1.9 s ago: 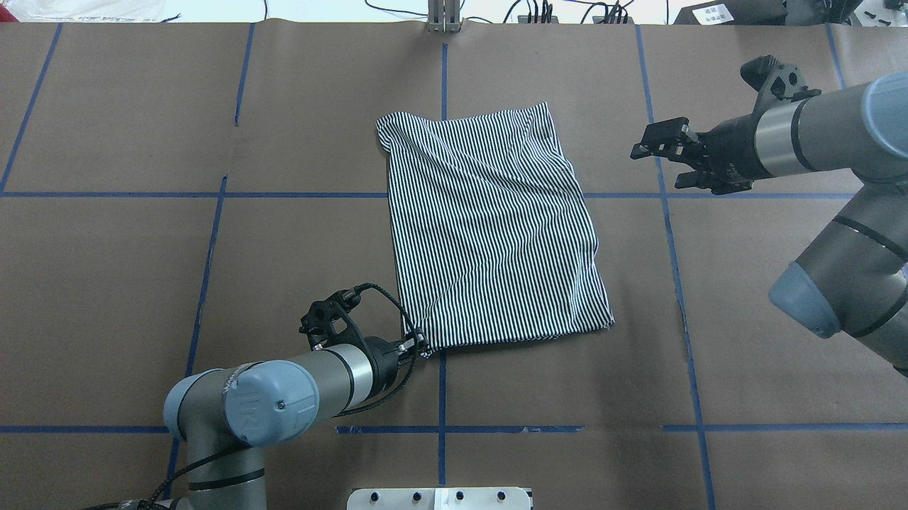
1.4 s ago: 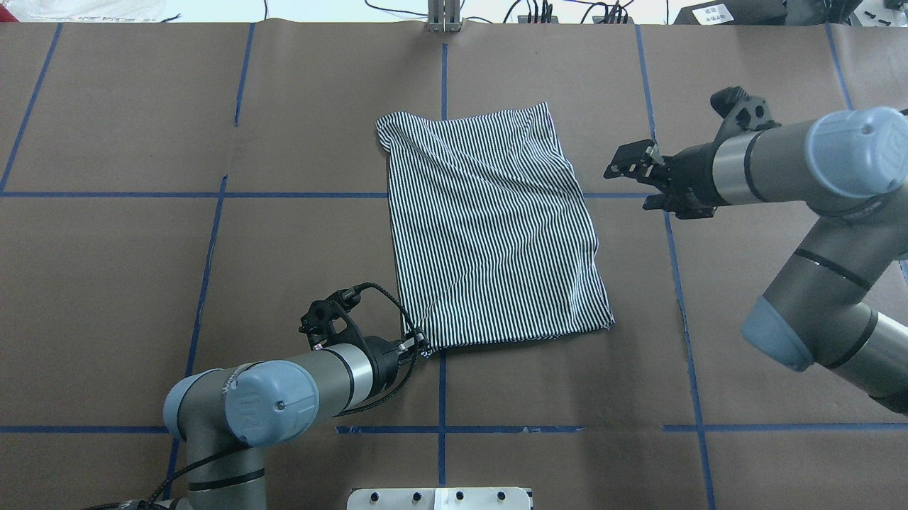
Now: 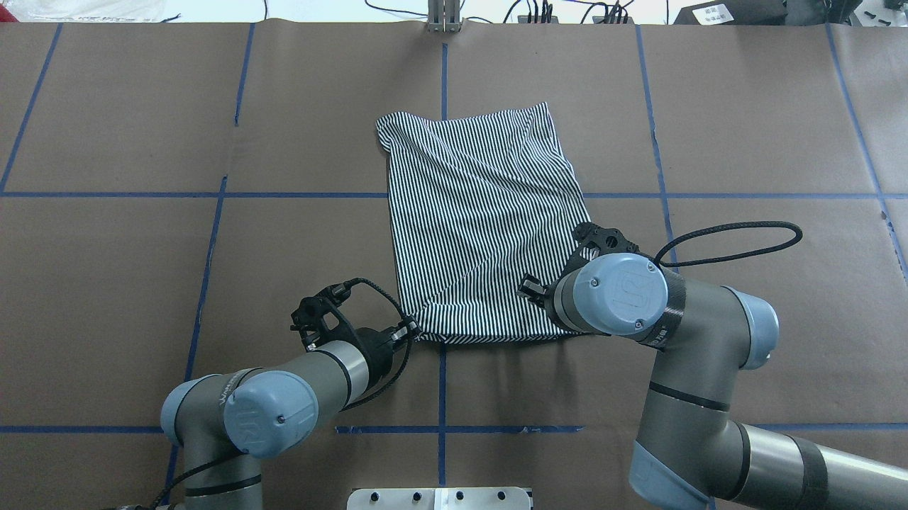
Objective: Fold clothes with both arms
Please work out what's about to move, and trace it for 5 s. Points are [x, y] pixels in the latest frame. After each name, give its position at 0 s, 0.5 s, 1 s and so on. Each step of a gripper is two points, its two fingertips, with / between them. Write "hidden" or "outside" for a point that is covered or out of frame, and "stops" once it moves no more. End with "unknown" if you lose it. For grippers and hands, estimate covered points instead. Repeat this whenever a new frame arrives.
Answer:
black and white striped garment: [490, 228] [490, 228] [490, 228] [490, 228] [490, 228] [488, 240] [488, 255] [493, 271] [497, 252] [495, 249] [495, 243]
robot's left gripper: [412, 327]/[413, 326] [413, 326]/[414, 326] [414, 326]/[415, 326] [414, 326]/[415, 326] [415, 326]/[416, 326] [421, 325]/[422, 325] [415, 342]/[416, 342] [411, 309]/[413, 308] [413, 239]/[414, 239] [419, 213]/[420, 212] [415, 189]/[417, 188]
robot's right gripper: [533, 299]/[570, 317] [538, 299]/[571, 315] [538, 304]/[570, 319] [542, 308]/[567, 319] [553, 312]/[556, 313] [547, 301]/[549, 302] [571, 304]/[573, 305] [566, 290]/[568, 291] [551, 232]/[553, 234] [527, 207]/[529, 208] [536, 189]/[538, 190]

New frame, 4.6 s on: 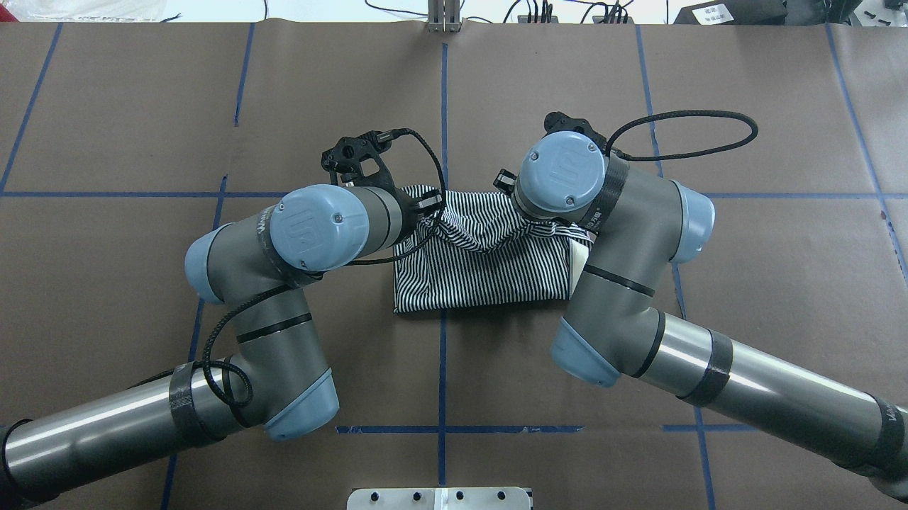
black and white striped garment: [495, 248] [495, 242] [495, 238] [495, 235] [495, 231] stops
robot's left gripper: [420, 209]/[421, 209] [412, 183]/[414, 183] [412, 178]/[413, 178] [399, 182]/[418, 177] [357, 179]/[405, 175] [342, 176]/[389, 174] [340, 175]/[388, 173] stops
robot's right gripper: [528, 204]/[530, 205] [536, 185]/[538, 186] [527, 176]/[528, 177] [522, 170]/[534, 175] [495, 153]/[542, 167] [462, 188]/[514, 193] [448, 215]/[499, 215] [450, 230]/[501, 226] [465, 217]/[514, 212] [466, 168]/[514, 164] [463, 123]/[512, 121]

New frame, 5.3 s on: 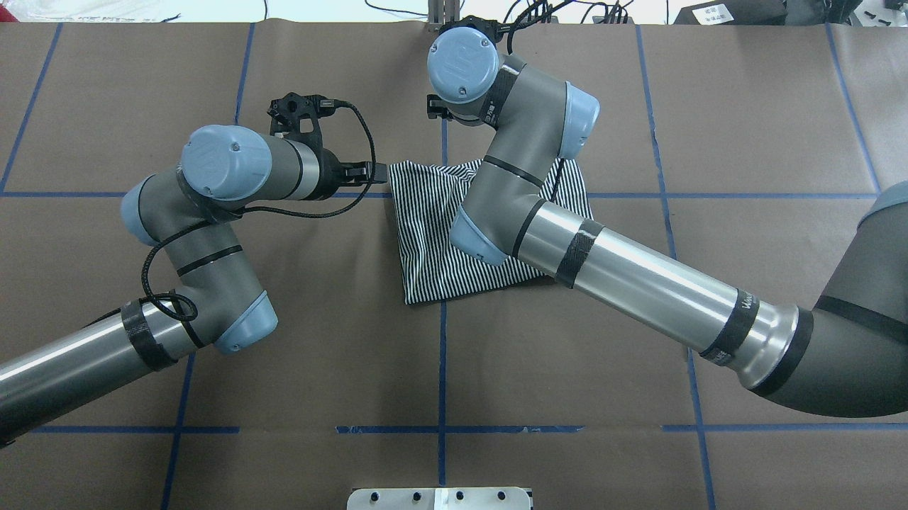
robot's left gripper: [334, 179]/[381, 176] [336, 180]/[383, 177] [340, 177]/[387, 174] [340, 179]/[388, 176] [337, 177]/[385, 174] [337, 175]/[385, 172] [332, 177]/[380, 174] [331, 179]/[379, 176] [331, 185]/[379, 183] [271, 196]/[326, 202] [104, 161]/[164, 184]
robot's right gripper: [452, 116]/[502, 114] [476, 136]/[528, 135] [496, 151]/[548, 149] [520, 167]/[570, 160] [515, 188]/[563, 179] [505, 192]/[552, 182] [514, 178]/[560, 169] [530, 148]/[577, 141] [555, 102]/[606, 96] [675, 79]/[731, 65] [878, 90]/outside

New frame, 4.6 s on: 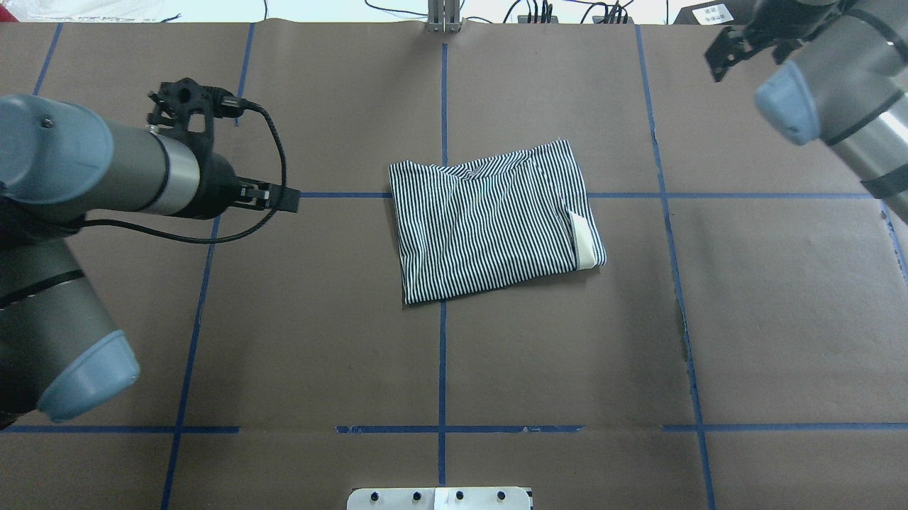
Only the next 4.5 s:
robot's left gripper: [243, 194]/[299, 202] [53, 146]/[114, 174] outside outside outside outside stops
robot's right gripper: [711, 77]/[768, 61] outside outside outside stops

